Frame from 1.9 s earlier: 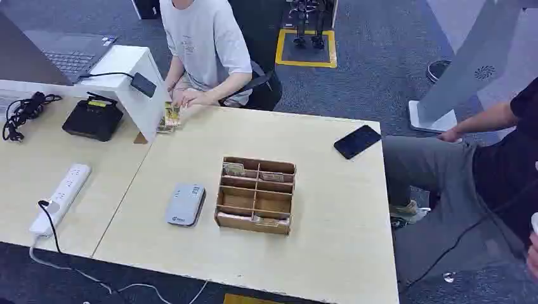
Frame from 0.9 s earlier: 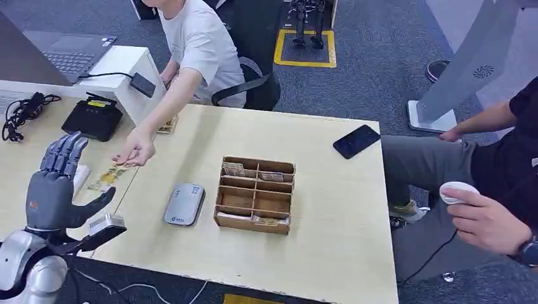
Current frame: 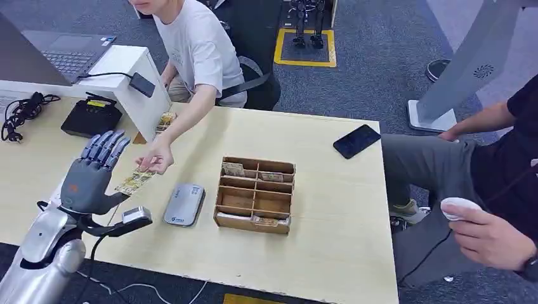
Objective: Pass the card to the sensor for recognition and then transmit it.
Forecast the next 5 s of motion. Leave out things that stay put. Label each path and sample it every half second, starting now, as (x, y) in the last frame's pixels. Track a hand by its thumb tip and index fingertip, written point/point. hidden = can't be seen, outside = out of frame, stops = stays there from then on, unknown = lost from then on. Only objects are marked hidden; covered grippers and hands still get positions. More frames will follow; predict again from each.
yellow patterned card: (134, 181) (133, 185) (124, 177) (122, 174) (130, 175) (137, 179) (152, 185) (174, 193) stops
white handheld controller: (461, 212) (465, 218) (469, 221) (482, 223) (471, 223) (455, 214) (440, 204) (425, 198) (421, 206) (417, 213) (413, 221)
robot hand: (128, 194)/(129, 139) (129, 197)/(125, 143) (127, 183)/(129, 169) (119, 175)/(122, 168) (126, 177)/(125, 168) (133, 181)/(129, 170) (149, 188)/(144, 177) (171, 196)/(166, 186) stops
right hand of person in white: (140, 169)/(148, 171) (140, 170)/(147, 174) (134, 168)/(140, 171) (179, 156)/(181, 164) (206, 151)/(210, 161) (216, 160)/(225, 162) (217, 168)/(228, 164) (218, 170)/(229, 165) (218, 171)/(229, 165) stops
watch-wearing hand of person in black: (466, 204)/(443, 207) (471, 211)/(447, 216) (475, 212)/(450, 218) (483, 209)/(459, 219) (472, 211)/(446, 223) (457, 204)/(431, 217) (442, 196)/(419, 209) (427, 191)/(406, 204) (422, 197)/(403, 211) (418, 204)/(399, 218) (413, 210)/(396, 224)

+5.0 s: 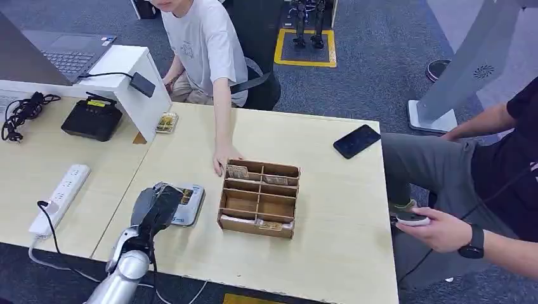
yellow patterned card: (175, 194) (172, 198) (171, 200) (171, 201) (171, 201) (169, 201) (170, 202) (170, 204) (157, 177) (133, 132) (121, 106)
gray card reader: (185, 204) (185, 204) (185, 204) (185, 204) (185, 204) (184, 205) (184, 208) (183, 211) (189, 211) (198, 211) (198, 211)
white handheld controller: (413, 221) (412, 223) (409, 227) (407, 227) (405, 225) (404, 224) (413, 218) (424, 210) (434, 189) (440, 159) (428, 155)
robot hand: (171, 197)/(166, 186) (167, 201)/(162, 189) (165, 203)/(161, 191) (165, 203)/(161, 191) (165, 203)/(161, 191) (163, 204)/(159, 192) (163, 205)/(160, 194) (164, 207)/(161, 195) (153, 181)/(146, 172) (133, 136)/(120, 131) (119, 109)/(113, 99)
right hand of person in white: (219, 175)/(230, 167) (219, 175)/(230, 167) (215, 156)/(223, 165) (209, 134)/(215, 146) (207, 132)/(212, 145) (203, 139)/(207, 153) (201, 145)/(204, 159) (200, 150)/(203, 164) (199, 149)/(203, 164) (193, 140)/(200, 156) (153, 102)/(155, 115)
watch-wearing hand of person in black: (413, 210)/(396, 224) (412, 214)/(396, 229) (409, 220)/(394, 236) (406, 221)/(392, 236) (403, 220)/(390, 235) (403, 219)/(389, 234) (413, 210)/(396, 223) (426, 200)/(404, 210) (438, 178)/(412, 186) (448, 148)/(420, 154) (439, 148)/(410, 150)

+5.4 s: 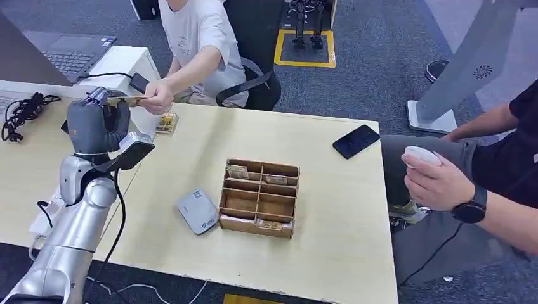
yellow patterned card: (127, 101) (157, 107) (164, 119) stops
gray card reader: (198, 211) (198, 211) (198, 211) (198, 211) (198, 211) (197, 211) (192, 208) (181, 201) stops
white handheld controller: (423, 160) (467, 178) (509, 173) (509, 155) (507, 152) (505, 155) (501, 157) (491, 156) (483, 157) (476, 158) (469, 162)
robot hand: (123, 102)/(121, 94) (147, 119)/(115, 76) (158, 147)/(121, 96) (179, 192)/(157, 132) (187, 208)/(170, 148) (211, 228)/(213, 177) (235, 248)/(257, 207) (239, 257)/(267, 219) (245, 261)/(273, 222) (253, 265)/(279, 223) (254, 263)/(278, 220)
right hand of person in white: (143, 96)/(140, 102) (172, 104)/(171, 112) (163, 120)/(159, 126) (165, 121)/(161, 130) (160, 121)/(163, 130) (173, 153)/(180, 163) (187, 183)/(196, 193) (182, 154)/(184, 163) (183, 123)/(184, 130) (210, 155)/(222, 155) (212, 183)/(232, 170)
watch-wearing hand of person in black: (435, 153)/(403, 157) (483, 173)/(446, 170) (518, 169)/(488, 165) (517, 150)/(490, 146) (515, 147)/(490, 143) (512, 149)/(489, 147) (508, 152)/(485, 151) (498, 151)/(475, 151) (490, 152)/(467, 152) (483, 153)/(460, 153) (476, 158)/(453, 158)

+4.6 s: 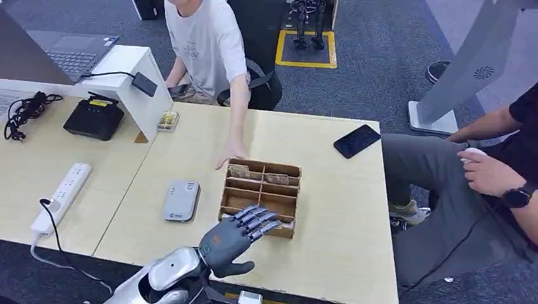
wooden compartment organizer: (260, 198) (256, 208) (243, 212) (243, 212) (243, 212) (243, 212) (243, 212) (243, 213) (242, 214) (241, 215) (240, 220)
gold and brown card: (270, 226) (274, 236) (255, 242) (255, 242) (255, 242) (255, 242) (255, 242) (254, 242) (253, 244) (252, 245) (249, 249)
white handheld controller: (474, 158) (467, 163) (473, 160) (467, 163) (465, 165) (472, 164) (476, 164) (476, 165) (475, 166) (475, 167) (484, 162)
robot hand: (254, 265)/(280, 223) (254, 262)/(277, 219) (255, 264)/(277, 219) (256, 266)/(278, 220) (256, 263)/(275, 217) (253, 259)/(272, 213) (252, 257)/(270, 211) (252, 257)/(268, 217) (253, 256)/(265, 228) (253, 254)/(262, 239) (255, 251)/(260, 243)
right hand of person in white: (216, 168)/(231, 164) (211, 186)/(232, 172) (213, 172)/(223, 175) (213, 173)/(223, 177) (213, 173)/(223, 178) (222, 162)/(232, 169) (230, 155)/(240, 163) (232, 155)/(241, 164) stops
watch-wearing hand of person in black: (482, 154)/(458, 154) (475, 159)/(451, 159) (481, 155)/(457, 155) (475, 158)/(452, 159) (473, 162)/(449, 162) (480, 161)/(455, 161) (484, 161)/(460, 161) (484, 162)/(461, 164) (485, 163)/(461, 165) (485, 164)/(461, 166) (495, 160)/(469, 161)

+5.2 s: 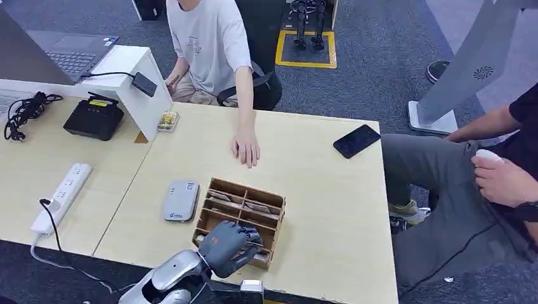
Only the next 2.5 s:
gold and brown card: (248, 251) (236, 228) (208, 170) (173, 133) (139, 95) (119, 72)
white handheld controller: (488, 160) hidden hidden hidden hidden (435, 165)
robot hand: (256, 250)/(260, 244) (242, 228)/(247, 221) (208, 171)/(214, 161) (174, 134)/(177, 124) (139, 98)/(141, 87) (119, 76)/(119, 65)
right hand of person in white: (235, 156)/(243, 164) (235, 156)/(243, 164) (235, 155)/(242, 163) (191, 124)/(195, 132) (147, 93)/(147, 101) (120, 74)/(119, 82)
watch-wearing hand of person in black: (499, 158)/(472, 159) outside outside outside outside (444, 157)/(416, 166)

